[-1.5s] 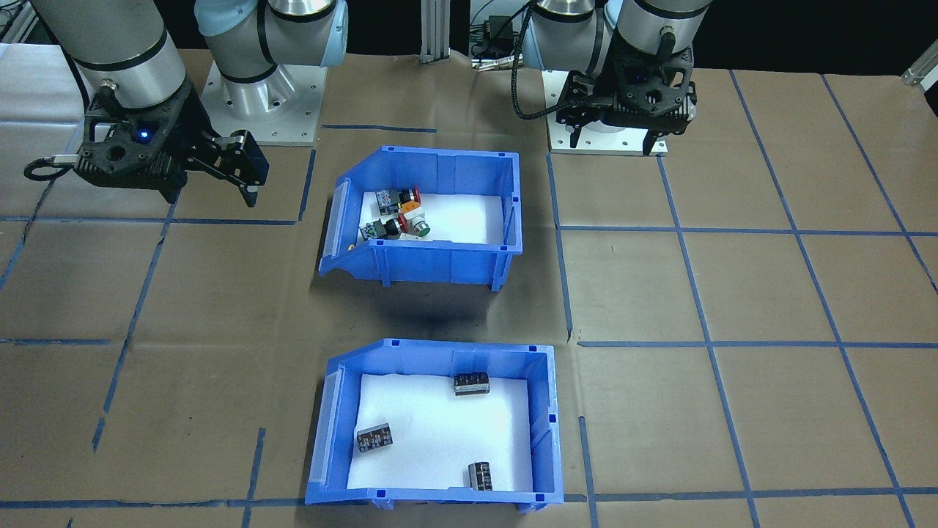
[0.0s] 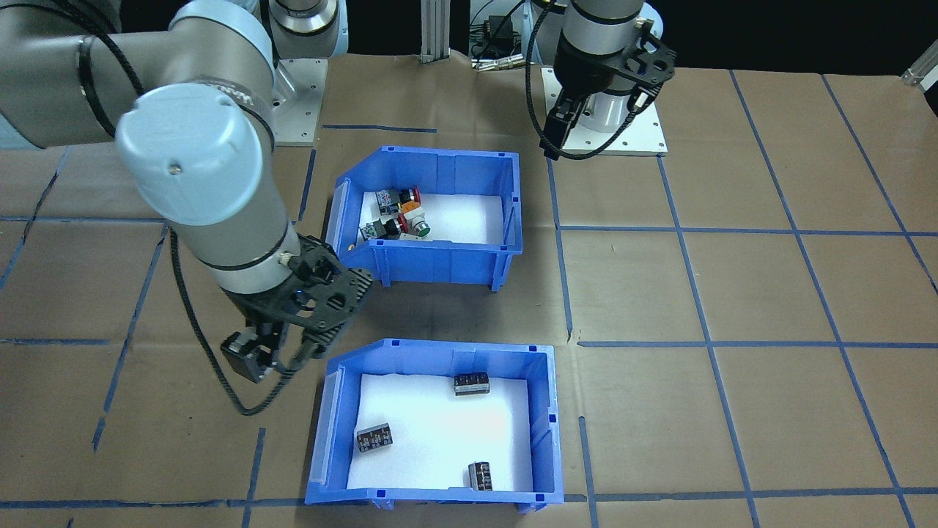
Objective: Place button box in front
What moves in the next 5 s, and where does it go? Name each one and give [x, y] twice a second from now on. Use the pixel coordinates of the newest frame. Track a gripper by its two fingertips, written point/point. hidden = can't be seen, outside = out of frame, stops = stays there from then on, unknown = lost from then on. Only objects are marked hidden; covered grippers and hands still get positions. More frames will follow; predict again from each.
blue bin with push buttons: [425, 217] [425, 217] [425, 217] [425, 217] [425, 217] [433, 220] [465, 230] [497, 241] [488, 284] [464, 341] [440, 398]
blue bin with black capacitors: [435, 424] [435, 424] [435, 424] [434, 426] [433, 428] [408, 434] [306, 450] [204, 466] [161, 435] [142, 386] [122, 336]
left gripper: [239, 371]/[264, 362] [368, 385]/[379, 371] [449, 394]/[453, 378] [466, 395]/[469, 380] [465, 394]/[468, 380] [438, 398]/[441, 385] [325, 418]/[331, 405] [213, 439]/[221, 426] [161, 403]/[170, 390] [133, 344]/[141, 334] [104, 286]/[112, 277]
right gripper: [550, 158]/[563, 148] [487, 154]/[493, 144] [463, 148]/[467, 138] [458, 154]/[461, 144] [457, 163]/[460, 154] [462, 173]/[465, 164] [486, 185]/[490, 176] [511, 196]/[515, 187] [505, 241]/[509, 231] [488, 299]/[492, 288] [471, 356]/[475, 345]

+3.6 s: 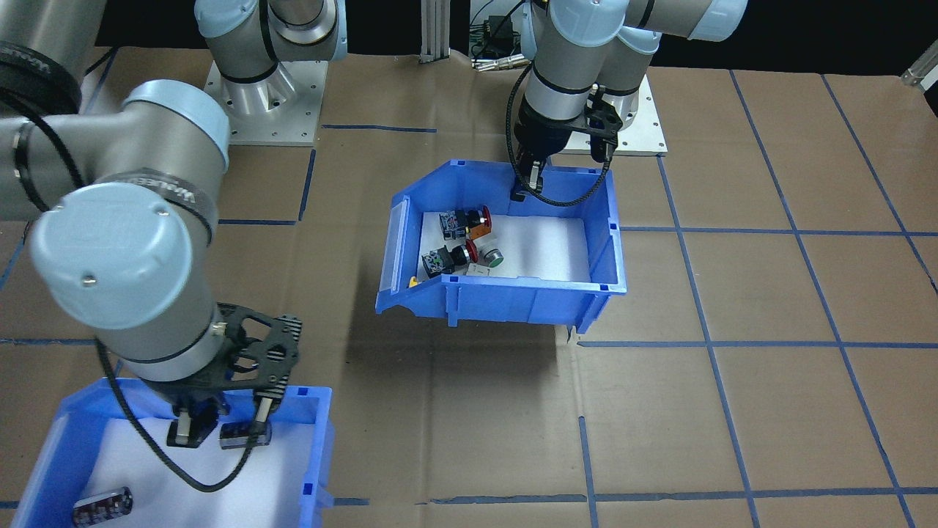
blue bin with push buttons: [506, 243] [481, 300] [457, 357] [433, 413] [428, 419] stops
blue bin with black capacitors: [176, 471] [156, 421] [136, 372] [116, 322] [126, 304] [139, 289] [156, 273] [203, 251] [260, 238] [330, 235] [359, 230]
left gripper: [182, 444]/[191, 431] [153, 386]/[161, 375] [125, 328]/[132, 318] [96, 270]/[103, 261] [112, 251]/[118, 243] [131, 235]/[137, 228] [155, 219]/[161, 212] [212, 197]/[215, 190] [276, 185]/[278, 177] [350, 186]/[352, 177] [379, 182]/[380, 174]
right gripper: [517, 199]/[522, 191] [500, 257]/[505, 247] [483, 315]/[488, 304] [466, 372]/[470, 361] [472, 376]/[477, 360] [481, 375]/[485, 354] [498, 361]/[503, 337] [583, 256]/[595, 236] [622, 176]/[652, 165] [604, 129]/[664, 132] [592, 120]/[661, 128]

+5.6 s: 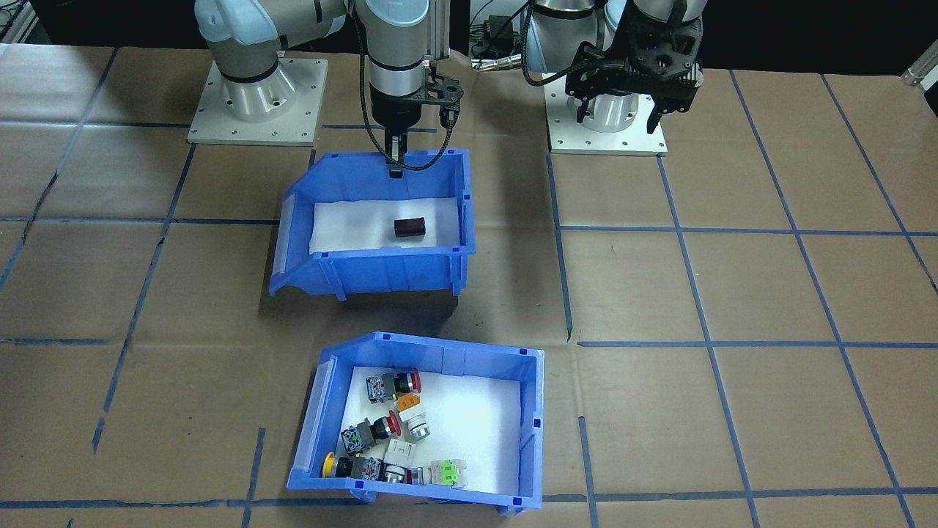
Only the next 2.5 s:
left gripper: [396, 176]/[397, 169] [379, 182]/[376, 172] [362, 188]/[355, 174] [315, 191]/[326, 178] [236, 192]/[286, 183] [176, 192]/[256, 186]
right gripper: [580, 123]/[651, 132] [583, 132]/[654, 141] [586, 141]/[658, 151] [589, 146]/[661, 156] stops

